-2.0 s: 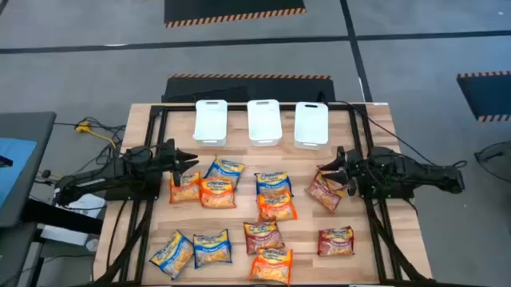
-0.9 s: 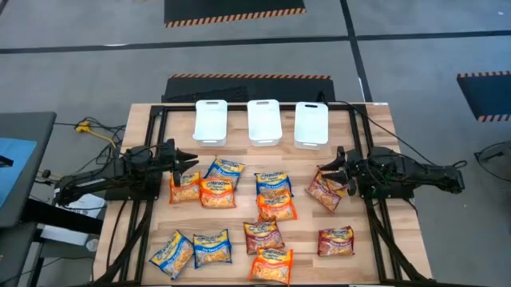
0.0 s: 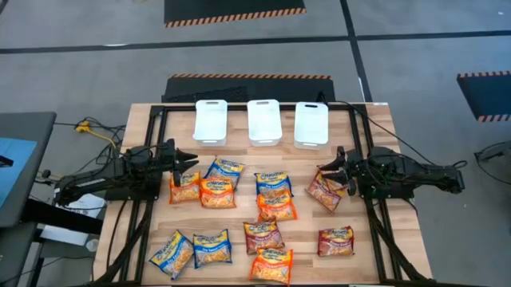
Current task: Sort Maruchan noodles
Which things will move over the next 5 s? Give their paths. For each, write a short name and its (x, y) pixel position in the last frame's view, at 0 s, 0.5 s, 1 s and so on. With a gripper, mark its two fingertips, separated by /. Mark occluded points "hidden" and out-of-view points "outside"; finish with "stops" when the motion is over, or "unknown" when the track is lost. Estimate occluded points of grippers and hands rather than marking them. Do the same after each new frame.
robot's left gripper: (198, 157)/(199, 162) (197, 154)/(198, 158) (197, 152)/(198, 152) (197, 151)/(197, 151) (187, 134)/(186, 135) (163, 121)/(163, 125) (184, 135)/(184, 139) (185, 136)/(186, 140) stops
robot's right gripper: (322, 176)/(320, 169) (322, 176)/(320, 169) (323, 172)/(321, 165) (324, 171)/(321, 166) (344, 138)/(341, 132) (337, 116)/(338, 107) (292, 151)/(293, 141) (278, 186)/(279, 175) (272, 204)/(272, 194) (273, 207)/(273, 197) (275, 202)/(275, 202)

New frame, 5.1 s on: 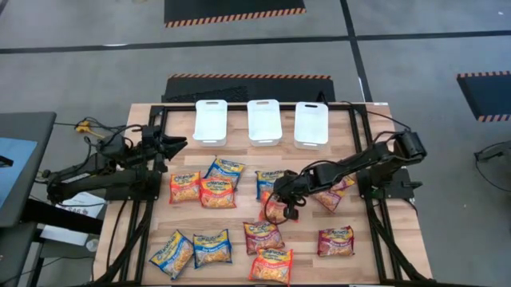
orange Maruchan noodle packet: (279, 206) (280, 193) (294, 150) (312, 100) (312, 104) (312, 107) (311, 107) (307, 106) (307, 107) (307, 109) (306, 111)
robot's right gripper: (277, 202)/(277, 201) (277, 192)/(277, 192) (290, 143)/(290, 143) (312, 96)/(312, 96) (310, 98)/(310, 98) (312, 102)/(312, 102) (304, 103)/(304, 103) (303, 101)/(303, 101) (302, 104)/(302, 102) (303, 105)/(304, 100) (308, 96)/(309, 89)

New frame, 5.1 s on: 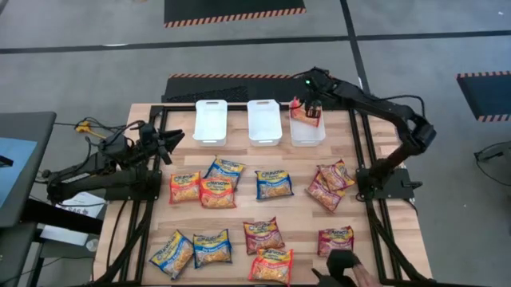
blue Maruchan noodle packet: (212, 249) (212, 249) (212, 249) (212, 249) (212, 249) (212, 249) (212, 249) (213, 249) (212, 248) (215, 234) (216, 230)
robot's left gripper: (183, 131)/(185, 134) (182, 129)/(183, 132) (186, 131)/(184, 137) (195, 145)/(191, 151) (197, 191)/(195, 197) (201, 223)/(200, 229) (212, 234)/(212, 241) (213, 237)/(214, 244) (214, 242)/(214, 242) (216, 224)/(216, 224) (216, 219)/(216, 219)
robot's right gripper: (308, 95)/(310, 88) (293, 108)/(297, 101) (284, 133)/(289, 124) (280, 154)/(284, 143) (277, 164)/(281, 152) (275, 169)/(278, 157) stops

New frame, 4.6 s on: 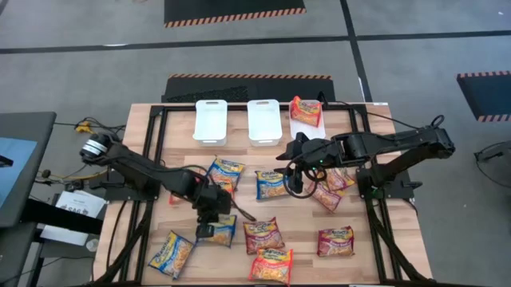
blue Maruchan noodle packet: (216, 230) (216, 230) (216, 230) (216, 230) (217, 230) (216, 229) (215, 226) (213, 223) (212, 220) stops
robot's left gripper: (218, 222)/(218, 222) (216, 219)/(215, 219) (216, 209)/(215, 216) (220, 212)/(218, 221) (218, 220)/(216, 228) (218, 226)/(218, 226) (217, 218)/(217, 218) (212, 216)/(212, 216) (208, 216)/(208, 216) (196, 218)/(196, 218) (197, 222)/(197, 222)
robot's right gripper: (274, 170)/(276, 159) (273, 170)/(276, 158) (273, 170)/(276, 158) (274, 170)/(276, 159) (273, 169)/(276, 158) (273, 169)/(276, 158) (273, 171)/(276, 160) (261, 191)/(264, 180) (243, 211)/(245, 202) (241, 217)/(243, 208) (240, 208)/(245, 202)

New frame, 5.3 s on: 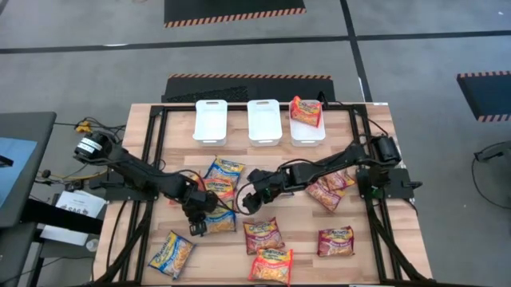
blue Maruchan noodle packet: (217, 218) (223, 220) (225, 221) (227, 220) (230, 219) (235, 217) (238, 215) (235, 209) (231, 195) (236, 166) (253, 118)
orange Maruchan noodle packet: (217, 193) (217, 193) (219, 193) (220, 193) (222, 193) (226, 193) stops
orange Maruchan noodle packet: (185, 188) (185, 188) (187, 189) (188, 189) (189, 190) (193, 191) stops
robot's left gripper: (203, 222)/(203, 222) (209, 220)/(209, 220) (212, 223)/(212, 223) (215, 221)/(215, 221) (220, 222)/(220, 222) (224, 220)/(224, 220) (228, 219)/(228, 219) (221, 210)/(221, 210) (213, 198)/(213, 198) (209, 182)/(209, 182) (206, 159)/(206, 159)
robot's right gripper: (241, 206)/(247, 201) (235, 209)/(242, 206) (239, 210)/(247, 208) (238, 208)/(246, 205) (240, 210)/(248, 207) (241, 210)/(248, 207) (246, 207)/(247, 207) (241, 205)/(241, 205) (232, 196)/(232, 196) (234, 164)/(234, 164) (261, 107)/(261, 107)

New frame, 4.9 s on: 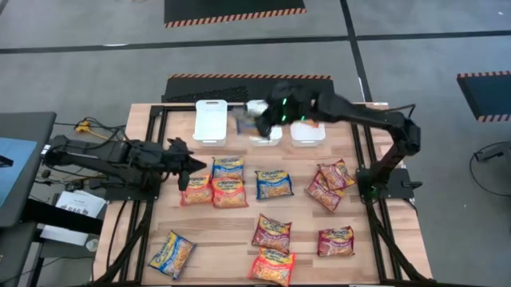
blue Maruchan noodle packet: (251, 122) (263, 104) (264, 104) (262, 108) (263, 111) stops
robot's left gripper: (206, 164)/(206, 164) (202, 134)/(202, 134) (197, 124)/(197, 124) (195, 121)/(195, 121) (195, 121)/(195, 121) (196, 126)/(198, 128) (197, 124)/(201, 127) (207, 144)/(208, 148) (205, 179)/(204, 183) (204, 191)/(204, 195) (208, 196)/(208, 200)
robot's right gripper: (256, 117)/(256, 117) (268, 94)/(268, 94) (263, 101)/(263, 101) (265, 102)/(265, 102) (268, 106)/(269, 103) (268, 103)/(271, 95) (275, 95)/(280, 86) (280, 146)/(283, 138) (289, 207)/(293, 197) (306, 227)/(311, 215) (323, 230)/(327, 218)

